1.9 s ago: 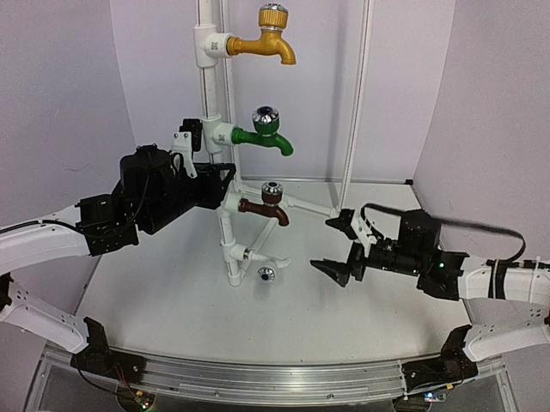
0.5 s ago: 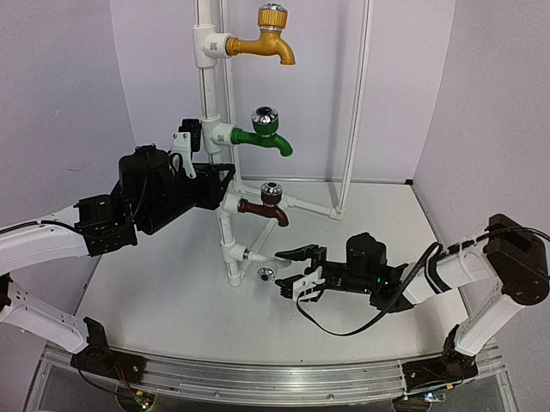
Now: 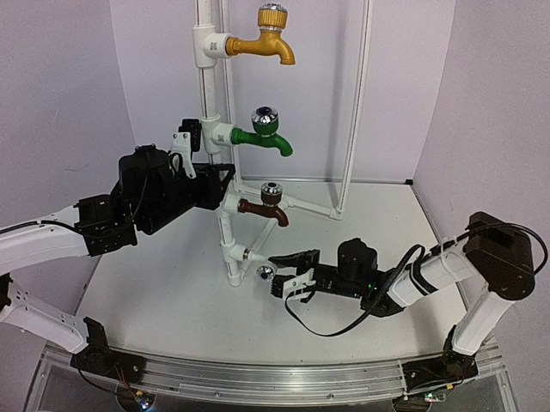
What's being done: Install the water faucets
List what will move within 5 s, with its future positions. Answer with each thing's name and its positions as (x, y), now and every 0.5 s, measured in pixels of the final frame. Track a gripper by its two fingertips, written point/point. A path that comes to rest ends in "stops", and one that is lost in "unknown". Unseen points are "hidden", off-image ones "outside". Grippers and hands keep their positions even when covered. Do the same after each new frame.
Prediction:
right gripper: (272, 276)/(268, 258) (270, 269)/(268, 260) (268, 265)/(270, 257) (272, 263)/(282, 247) (270, 282)/(278, 249) (258, 268)/(268, 247) (255, 263)/(269, 246) (257, 254)/(272, 245) (262, 246)/(272, 250) (272, 244)/(286, 250) (293, 249)/(313, 235)

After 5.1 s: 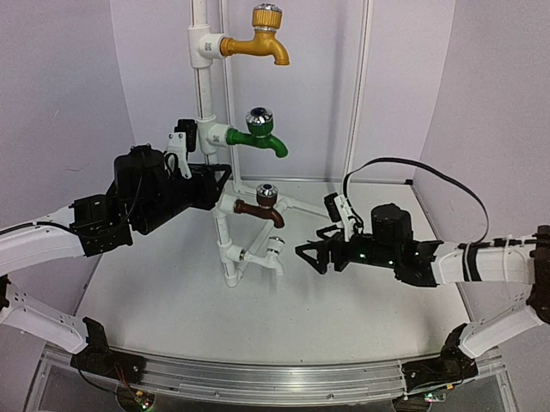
white faucet with chrome knob: (269, 256) (269, 256) (269, 256) (268, 258) (266, 261) (263, 265) stops
right gripper: (296, 250)/(316, 233) (300, 296)/(297, 253) (279, 280)/(272, 245) (275, 267)/(266, 246) (266, 269)/(266, 253) (260, 267)/(267, 256) (257, 262)/(268, 260) (263, 242)/(272, 269) (286, 252)/(296, 271) (319, 236)/(330, 231) (299, 273)/(301, 244)

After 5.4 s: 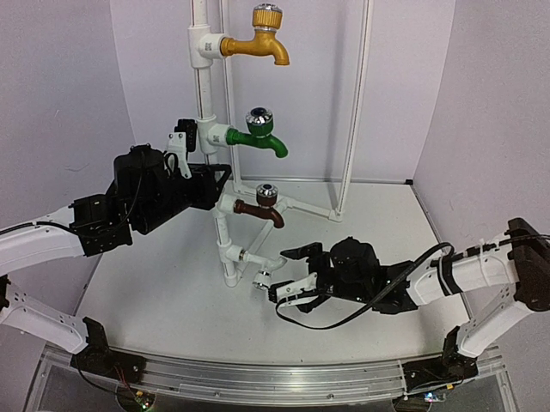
white faucet with chrome knob: (264, 269) (264, 269) (264, 267) (266, 261) (269, 258) (271, 257) (271, 258) (272, 260) (272, 260) (271, 262) (270, 268)
right gripper: (284, 300)/(280, 253) (272, 291)/(267, 257) (264, 283)/(262, 257) (260, 268)/(271, 253) (263, 261)/(276, 251) (269, 260)/(283, 248) (279, 269)/(292, 244) (288, 277)/(302, 240) (273, 285)/(280, 245) (266, 272)/(274, 250) (267, 261)/(277, 254)

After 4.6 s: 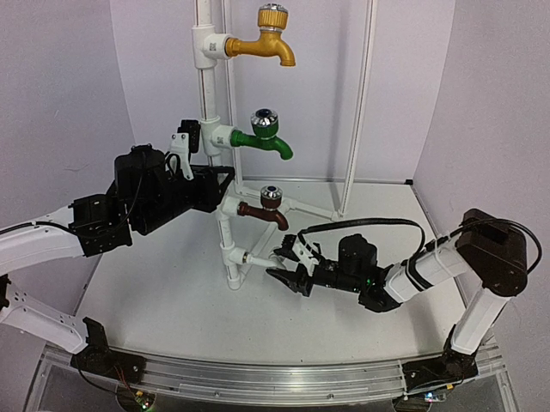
right gripper: (266, 270)/(274, 251) (267, 260)/(277, 255) (274, 252)/(285, 269) (275, 263)/(285, 263) (276, 277)/(285, 256) (276, 291)/(284, 249) (265, 292)/(274, 252) (262, 285)/(263, 261) (257, 266)/(268, 250) (258, 270)/(273, 249) (262, 265)/(277, 247)

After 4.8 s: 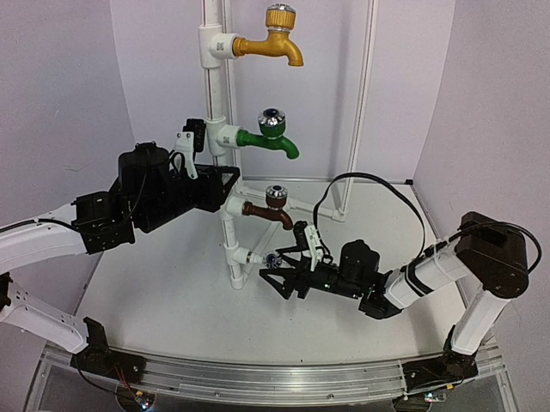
right gripper: (260, 272)/(275, 250) (267, 254)/(281, 243) (279, 244)/(287, 251) (290, 246)/(300, 243) (276, 265)/(288, 243) (263, 272)/(274, 253) (263, 262)/(276, 265) (280, 250)/(289, 263) (285, 264)/(290, 258) (277, 291)/(281, 260) (267, 292)/(272, 261)

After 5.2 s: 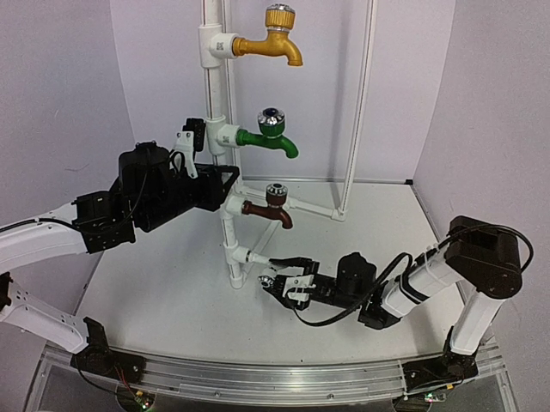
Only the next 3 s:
left gripper: (240, 172)/(235, 167) (239, 172)/(235, 167) (239, 172)/(235, 167) (239, 173)/(235, 167) (247, 184)/(238, 178) (222, 186)/(215, 180) (197, 184)/(191, 178)
right gripper: (263, 288)/(269, 261) (261, 270)/(272, 251) (263, 263)/(278, 249) stops

